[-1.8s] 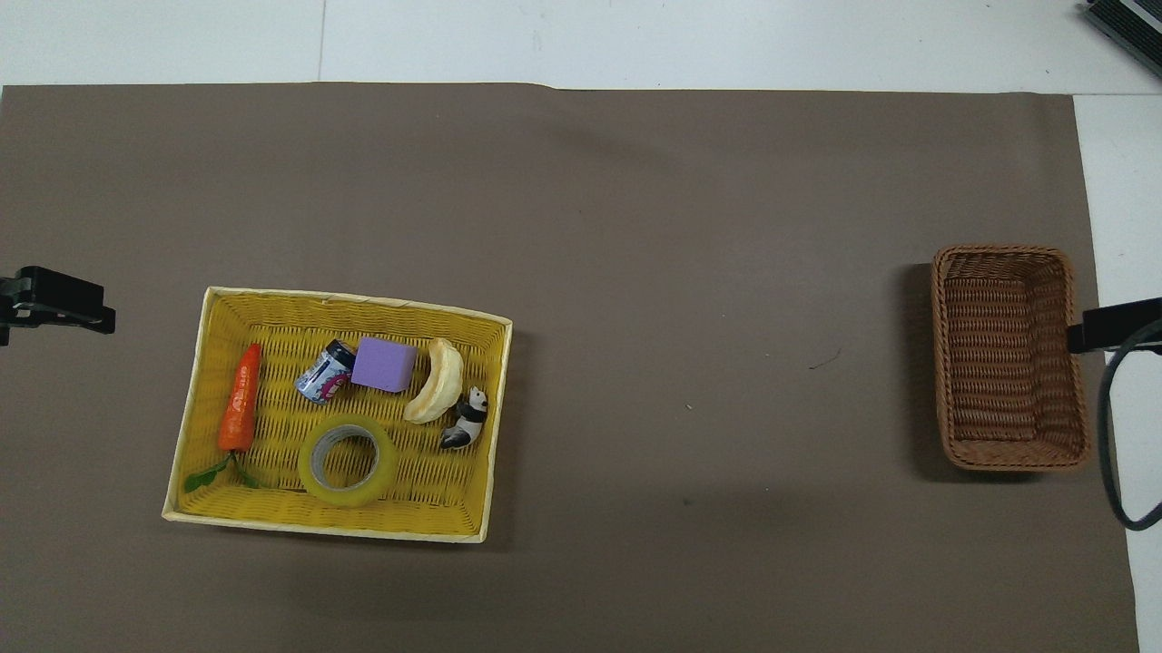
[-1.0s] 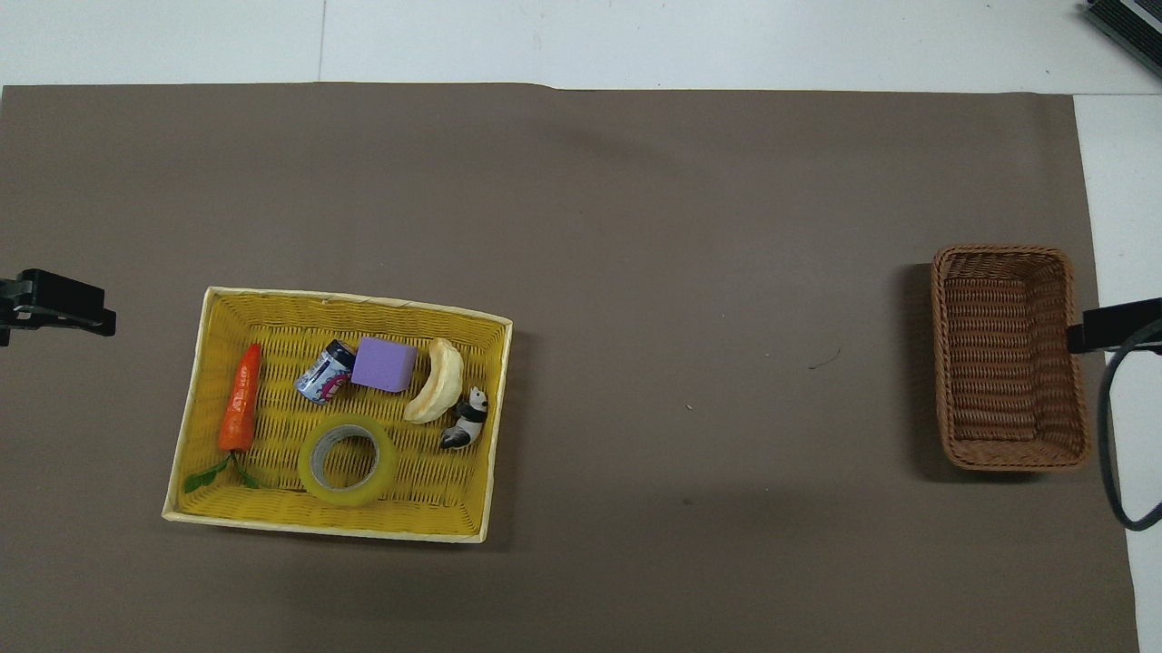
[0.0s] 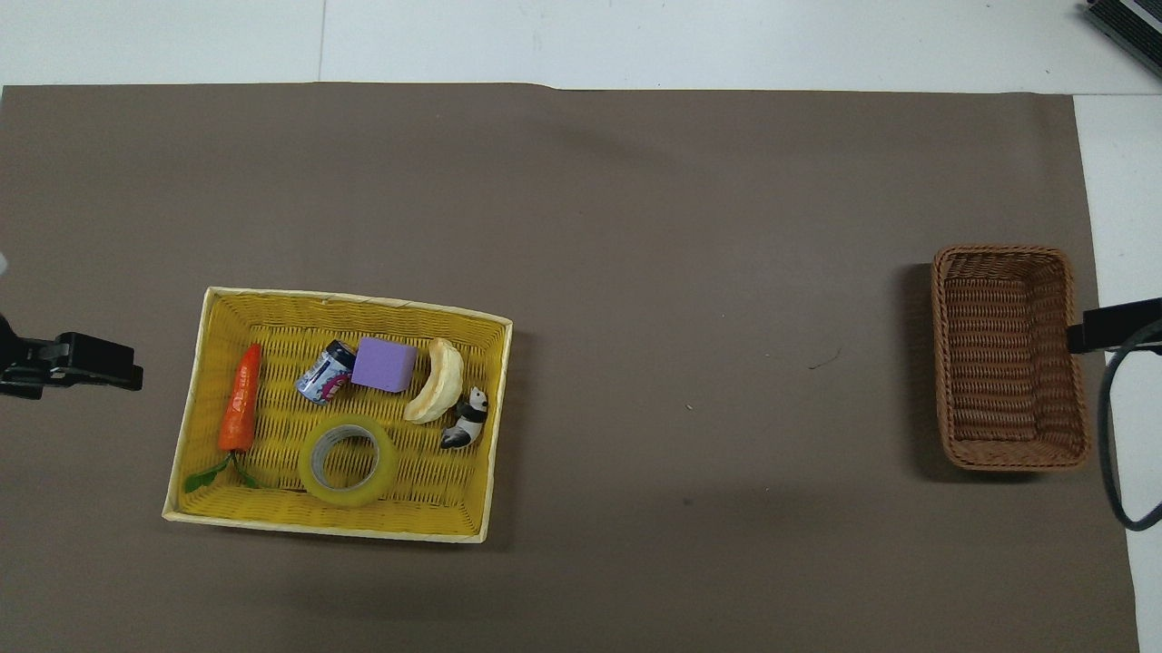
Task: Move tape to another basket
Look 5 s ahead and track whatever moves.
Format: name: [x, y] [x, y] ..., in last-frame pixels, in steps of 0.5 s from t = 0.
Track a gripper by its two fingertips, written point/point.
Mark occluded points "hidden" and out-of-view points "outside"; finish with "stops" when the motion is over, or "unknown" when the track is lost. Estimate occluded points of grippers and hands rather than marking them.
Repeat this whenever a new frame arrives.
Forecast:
yellow tape roll: [349, 461] [349, 461] [349, 461] [349, 461] [349, 461] [349, 461] [354, 462] [356, 446] [348, 411] [418, 416] [514, 433]
robot's left gripper: [131, 376]/[35, 385] [162, 407]/[71, 414] [213, 440]/[127, 442] [273, 450]/[194, 449] [327, 455]/[253, 456] [346, 458]/[277, 458] [337, 464]/[310, 465] [336, 452]/[320, 453] [324, 415]/[306, 416] [386, 410]/[368, 410] [488, 433]/[470, 432]

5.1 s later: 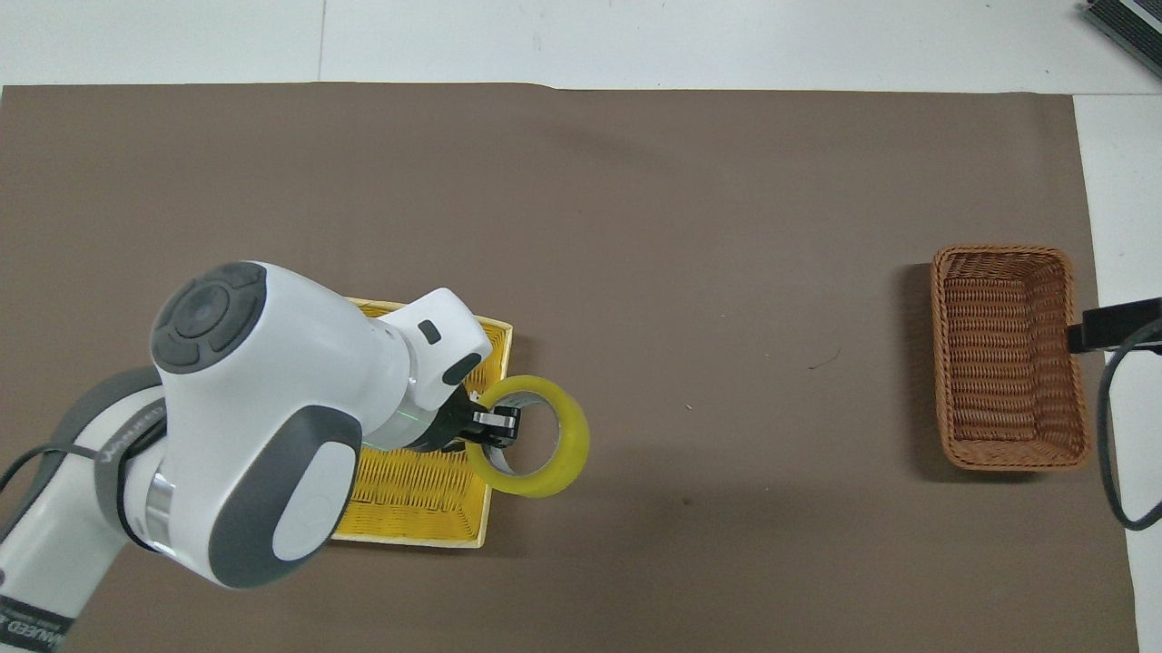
yellow tape roll: [527, 435] [632, 453] [677, 446] [679, 446] [679, 446] [679, 446] [679, 446] [679, 446] [697, 439] [718, 430] [750, 422]
robot's left gripper: [504, 434]/[486, 433] [608, 449]/[590, 447] [649, 446]/[630, 447] [650, 446]/[631, 448] [650, 446]/[631, 448] [650, 446]/[631, 448] [650, 446]/[632, 447] [651, 446]/[632, 448] [668, 436]/[649, 437] [690, 424]/[655, 427] [682, 415]/[600, 433]
robot's right gripper: outside/[1080, 339] outside/[1080, 339] outside/[1080, 339] outside/[1080, 339] outside/[1081, 343] [998, 325]/[905, 329] [824, 362]/[749, 364] [768, 404]/[702, 420] [755, 414]/[702, 433] [732, 423]/[728, 424] [752, 418]/[752, 418]

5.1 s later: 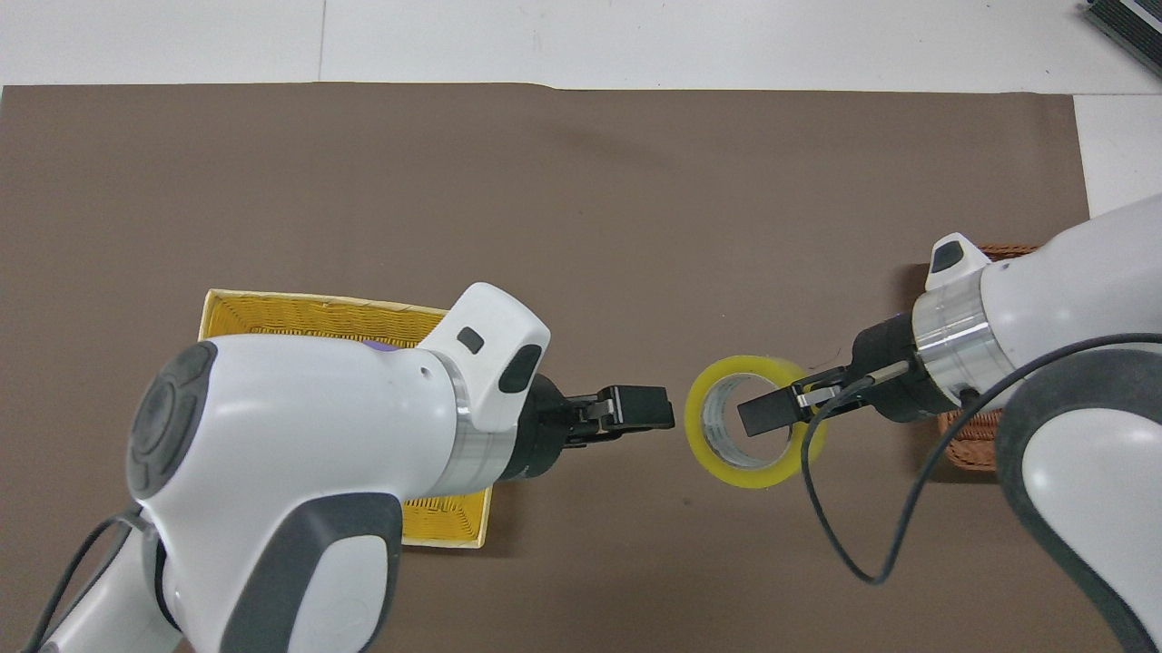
yellow tape roll: [755, 421] [877, 399] [988, 369] [1022, 358] [1022, 342] [1015, 353] [1009, 360] [1018, 359] stops
robot's left gripper: [667, 412]/[587, 432] [482, 330]/[414, 365] [332, 286]/[263, 315] [180, 282]/[99, 288] [82, 307]/outside [78, 314]/outside [86, 303]/outside stops
robot's right gripper: [761, 417]/[761, 417] [875, 402]/[875, 402] [989, 374]/[989, 374] [1029, 362]/[1029, 362] [1018, 343]/[1018, 343] [1007, 357]/[1004, 357] [1027, 350]/[1002, 347] [1091, 281]/[1052, 276] [1112, 235]/[1046, 242] [1091, 263]/[1005, 255] outside/[1085, 284]

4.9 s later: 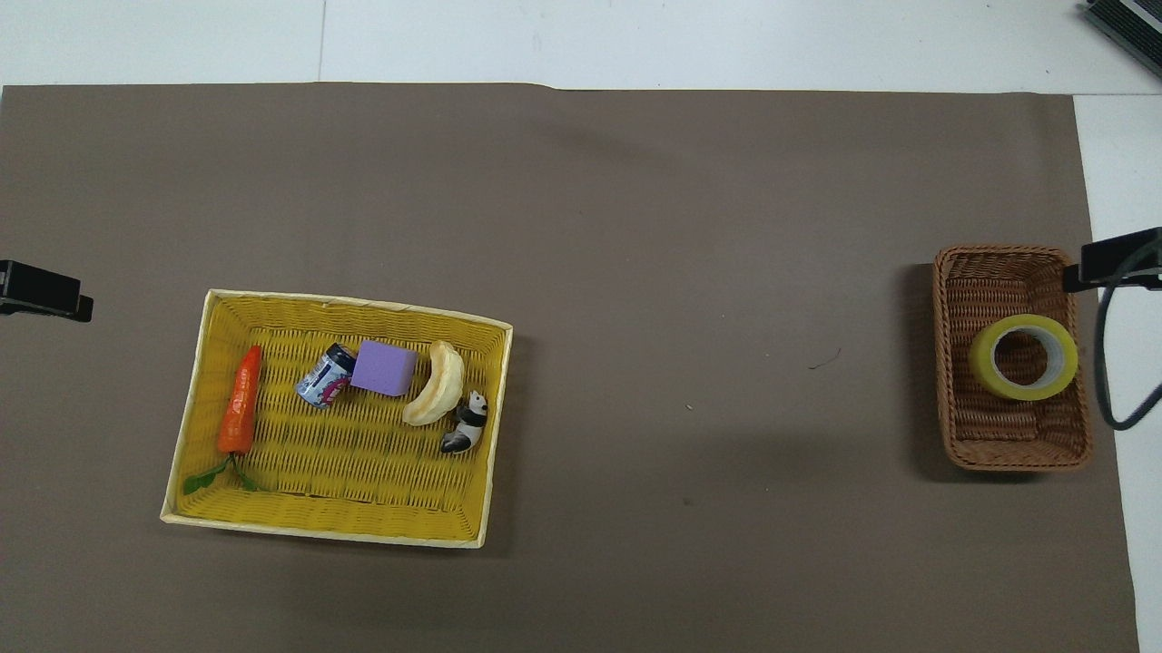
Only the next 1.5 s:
robot's right gripper: outside/[1067, 279] outside/[1092, 324] outside/[1089, 342] outside/[1080, 338]

